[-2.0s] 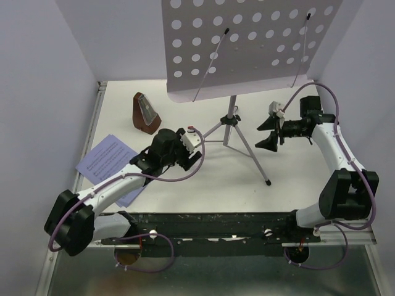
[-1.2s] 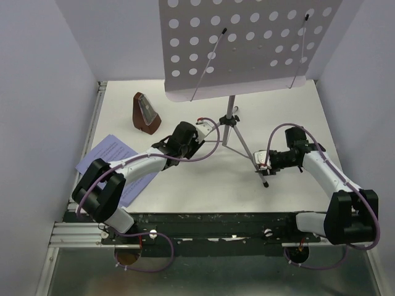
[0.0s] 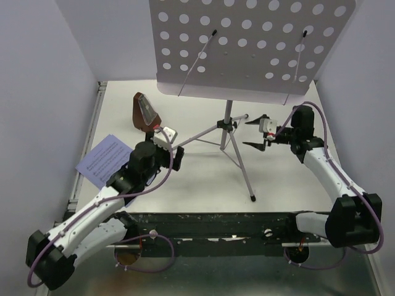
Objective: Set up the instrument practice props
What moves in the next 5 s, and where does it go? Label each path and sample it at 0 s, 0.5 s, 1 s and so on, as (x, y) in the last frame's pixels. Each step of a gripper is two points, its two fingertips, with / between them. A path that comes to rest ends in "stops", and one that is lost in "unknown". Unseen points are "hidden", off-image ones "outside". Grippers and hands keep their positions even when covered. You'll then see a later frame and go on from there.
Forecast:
robot's left gripper: (164, 142)/(183, 152) (155, 155)/(174, 162) (156, 158)/(175, 165) (158, 159)/(176, 165) (159, 159)/(177, 165) (161, 157)/(178, 163) (159, 155)/(177, 163) (162, 155)/(180, 164) (164, 155)/(182, 163) stops
robot's right gripper: (243, 142)/(245, 124) (234, 130)/(235, 118) (233, 125)/(233, 123) (231, 124)/(231, 123) (234, 121)/(234, 123) (242, 114)/(242, 121) (252, 148)/(256, 130) (245, 144)/(245, 125) (237, 128)/(238, 113) (234, 125)/(234, 115) (234, 122)/(234, 118)

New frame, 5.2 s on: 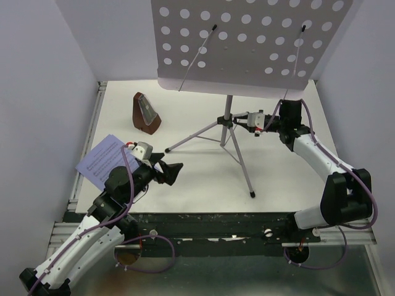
perforated music stand on tripod: (242, 55) (238, 54) (235, 53) (233, 53) (233, 53) (233, 53) (235, 53) (238, 51) (241, 50) stops
robot's right gripper: (234, 122)/(234, 118) (230, 122)/(230, 119) (227, 121)/(228, 119) (227, 123)/(228, 118) (228, 117)/(229, 113) (228, 118)/(228, 115) (228, 117)/(228, 117) (233, 114)/(233, 114) (234, 113)/(235, 115) (240, 105)/(241, 111) (252, 139)/(258, 124)

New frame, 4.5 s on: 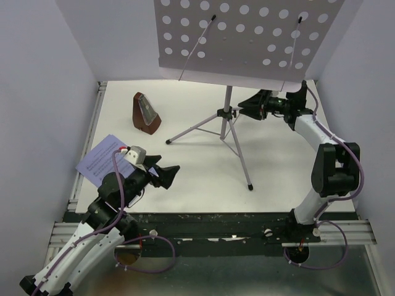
robot's left gripper: (162, 156)/(179, 166) (159, 158)/(176, 168) (160, 158)/(178, 167) (162, 157)/(179, 167) (162, 156)/(179, 166) (162, 156)/(179, 166) (162, 156)/(179, 166) (160, 156)/(177, 166) (159, 158)/(177, 168) (158, 163)/(177, 165) (148, 174)/(168, 170)
robot's right gripper: (239, 105)/(240, 111) (252, 136)/(258, 123) (242, 137)/(244, 115) (234, 122)/(235, 108) (233, 118)/(234, 110) (233, 117)/(234, 111) (231, 116)/(232, 111) (229, 114)/(230, 111) (230, 117)/(232, 111) (250, 136)/(261, 122) (252, 156)/(261, 142)

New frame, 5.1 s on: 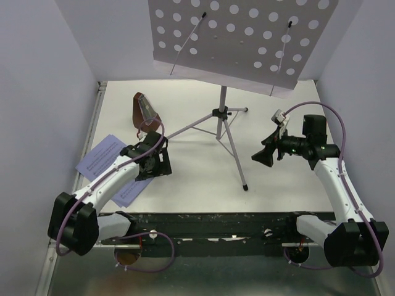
robot's left gripper: (146, 177)/(166, 173) (147, 168)/(167, 165) (145, 169)/(162, 164) (146, 175)/(157, 171) (153, 174)/(158, 171) (161, 174)/(165, 172) (148, 170)/(167, 163) (150, 191)/(162, 176) (133, 164)/(149, 151) (105, 185)/(116, 167) (103, 189)/(111, 171)
robot's right gripper: (252, 157)/(261, 143) (252, 157)/(261, 143) (254, 157)/(262, 143) (254, 157)/(262, 144) (255, 156)/(263, 143) (255, 157)/(263, 143) (256, 164)/(261, 147) (257, 170)/(260, 151) stops

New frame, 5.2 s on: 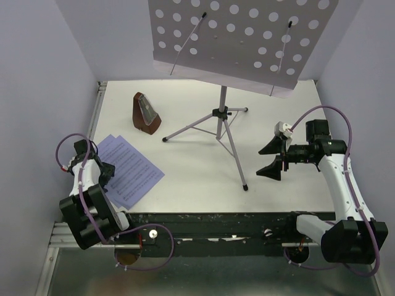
lavender sheet music page: (124, 171) (124, 171) (125, 170) (130, 162) (137, 149) (136, 148) (136, 147) (135, 146) (133, 144) (137, 146) (163, 152)
lavender sheet music page: (115, 170) (115, 170) (116, 168) (122, 161) (130, 150) (131, 148) (131, 147) (131, 146) (131, 145) (129, 149) (129, 149)
robot's left gripper: (105, 189)/(111, 175) (106, 194)/(112, 175) (104, 196)/(109, 179) (119, 180)/(124, 168) (135, 171)/(141, 160) (141, 172)/(146, 161) (140, 164)/(142, 153) (139, 164)/(141, 154) (141, 162)/(141, 160) (143, 164)/(143, 164) (158, 174)/(158, 174)

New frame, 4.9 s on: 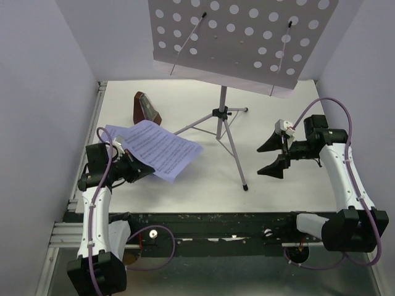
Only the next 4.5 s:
lavender sheet music page: (158, 150) (185, 160) (206, 168) (218, 160) (227, 159) (258, 140) (280, 104) (278, 60) (273, 32) (262, 31)
robot's left gripper: (154, 169)/(154, 169) (167, 182)/(167, 182) (177, 185)/(177, 185) (189, 176)/(189, 176) (193, 173)/(193, 173) (169, 134)/(183, 156) (170, 86)/(191, 106) (165, 48)/(189, 64) (181, 39)/(188, 44) (185, 42)/(185, 42)
robot's right gripper: (257, 171)/(257, 151) (255, 177)/(255, 159) (250, 167)/(252, 157) (245, 157)/(248, 152) (246, 154)/(246, 154) (279, 162)/(279, 162) (287, 79)/(287, 79) (297, 42)/(297, 42) (295, 36)/(295, 36) (285, 33)/(285, 33)

